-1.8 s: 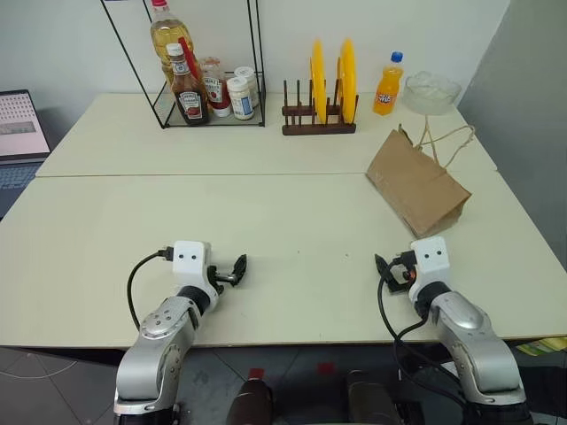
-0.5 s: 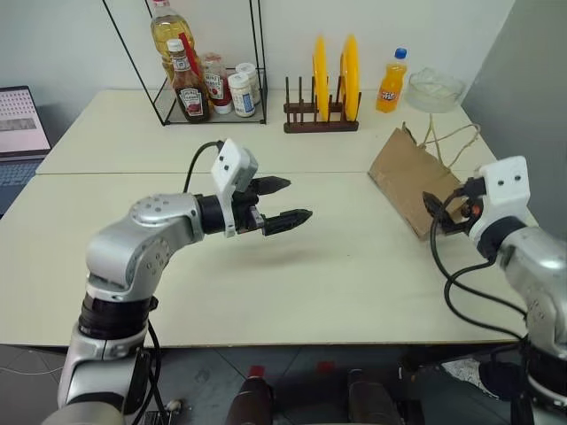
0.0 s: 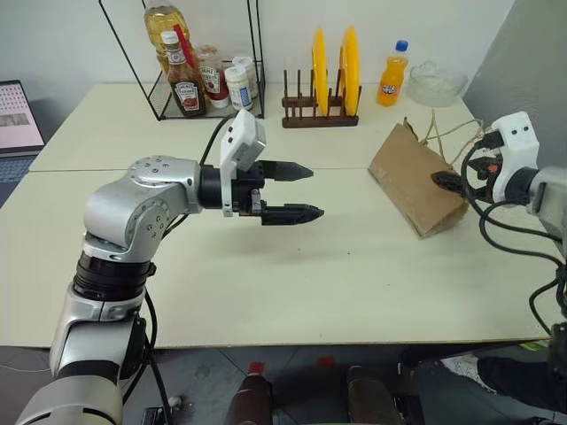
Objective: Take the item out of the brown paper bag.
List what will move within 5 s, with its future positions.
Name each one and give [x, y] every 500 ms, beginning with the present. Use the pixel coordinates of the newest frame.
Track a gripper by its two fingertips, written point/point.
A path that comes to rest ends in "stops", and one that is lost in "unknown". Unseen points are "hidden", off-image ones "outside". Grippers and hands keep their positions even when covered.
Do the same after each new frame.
brown paper bag: [418, 181] [420, 178] [418, 174] [384, 168] [296, 166] [246, 198] [240, 210] [244, 203] [250, 197] stops
left gripper: [314, 173]/[324, 212] [313, 176]/[323, 216] [313, 179]/[322, 220] [296, 187]/[309, 225] [240, 187]/[269, 213] [193, 211]/[235, 229] [176, 214]/[221, 229] [176, 209]/[221, 224] [178, 202]/[222, 217] [187, 180]/[224, 200] [198, 154]/[226, 180]
right gripper: [431, 176]/[467, 161] [437, 175]/[454, 166] [436, 170]/[441, 166] [401, 154]/[404, 151] [316, 149]/[318, 145] [265, 178]/[267, 175] [257, 188]/[259, 185] [255, 184]/[257, 179] [270, 186]/[277, 160] [289, 201]/[305, 173] [309, 219]/[333, 194]

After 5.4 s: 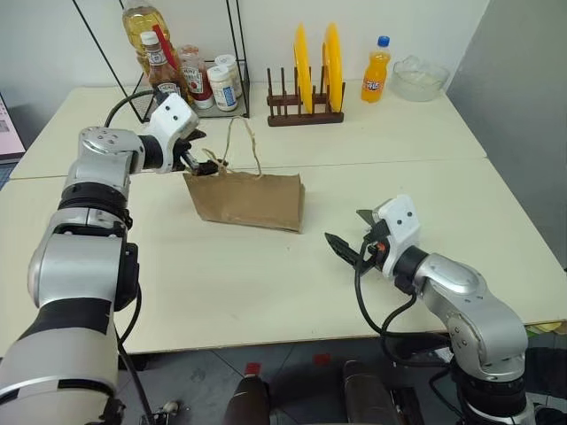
brown paper bag: [246, 200] [241, 220] [235, 240] [233, 248] [233, 247] [232, 242] [231, 235] [229, 233] [241, 225] [254, 218] [260, 214]
left gripper: [206, 134]/[228, 164] [203, 183]/[211, 221] [197, 233]/[193, 279] [201, 268]/[192, 319] [225, 261]/[222, 292] [231, 238]/[230, 242] [230, 222]/[230, 225] [229, 220]/[229, 223] [229, 218]/[229, 221] [229, 215]/[229, 219] [235, 200]/[235, 203]
right gripper: [324, 233]/[356, 211] [334, 236]/[360, 210] [337, 241]/[356, 210] [334, 256]/[346, 217] [318, 264]/[326, 256] [289, 267]/[300, 303] [256, 277]/[270, 303] [229, 279]/[242, 293] [252, 269]/[260, 278] [276, 258]/[279, 263] [289, 254]/[290, 257]

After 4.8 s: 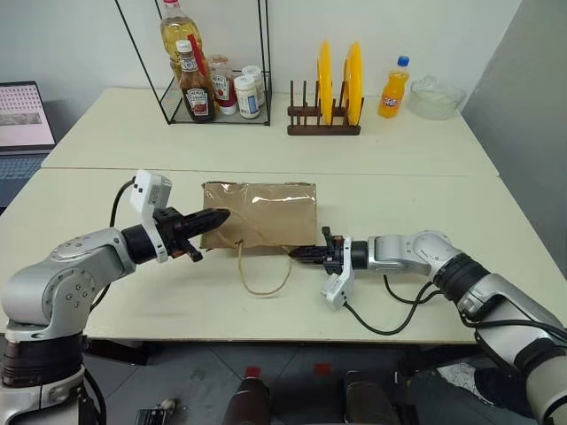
brown paper bag: [259, 215] [261, 211] [263, 208] [265, 205] [266, 204] [263, 209] [256, 215] [245, 213] [241, 211] stops
cola bottle with red cap: hidden hidden hidden hidden [265, 220] [261, 219] [255, 218] [246, 215] [242, 214] stops
left gripper: [230, 211]/[230, 214] [241, 183]/[241, 186] [252, 155]/[252, 158] [257, 133]/[257, 136] [250, 105]/[251, 109] [252, 110]/[252, 114] [257, 124]/[257, 127] [252, 123]/[252, 127] [246, 122]/[246, 126] stops
right gripper: [289, 252]/[290, 256] [289, 255]/[290, 259] [289, 258]/[290, 261] [290, 262]/[291, 265] [295, 268]/[296, 271] [314, 270]/[318, 286] [329, 268]/[340, 300] [248, 262]/[257, 241] [228, 261]/[238, 222] [222, 247]/[230, 219] [212, 232]/[217, 218]

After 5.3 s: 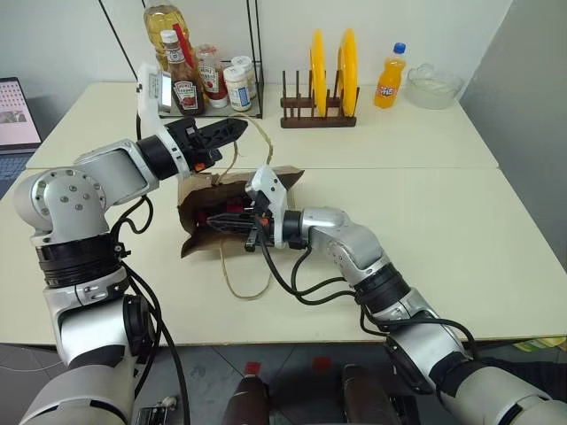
brown paper bag: [239, 211] [241, 214] [244, 217] [246, 219] [245, 212] [242, 195] [245, 194] [247, 193] [253, 195] [256, 194] [254, 180]
cola bottle with red cap: [238, 215] [239, 217] [241, 220] [244, 223] [250, 228] [272, 225] [323, 223] [374, 220] [394, 223] [390, 230] [387, 232]
left gripper: [247, 122]/[247, 126] [249, 123]/[249, 127] [250, 124]/[250, 128] [252, 124]/[252, 127] [255, 123]/[255, 126] [259, 125]/[259, 128] [258, 124]/[258, 127] [257, 123]/[257, 126] [259, 121]/[259, 125] [257, 123]/[257, 127] [253, 114]/[254, 117]
right gripper: [206, 222]/[209, 218] [227, 224]/[230, 213] [238, 231]/[242, 210] [252, 238]/[256, 211] [265, 248]/[271, 213] [283, 252]/[294, 209] [327, 245]/[342, 207] [372, 238]/[391, 206] [367, 215]/[391, 180] [341, 234]/[368, 201] [329, 258]/[354, 227]

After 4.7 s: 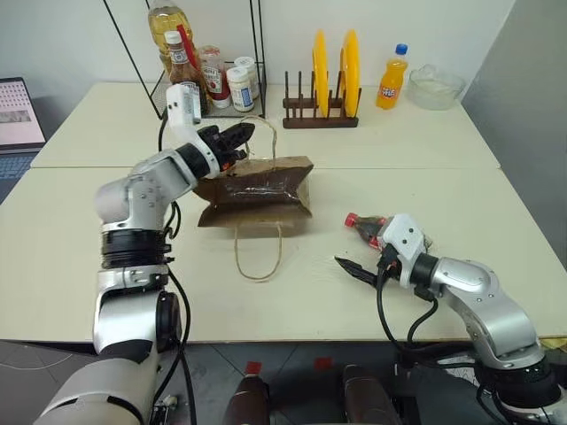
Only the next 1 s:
brown paper bag: [255, 193] [252, 171] [249, 158]
left gripper: [254, 125]/[254, 128] [252, 106]/[253, 110] [201, 113]/[225, 120]
right gripper: [334, 257]/[362, 226] [325, 259]/[349, 228] [323, 264]/[346, 235]

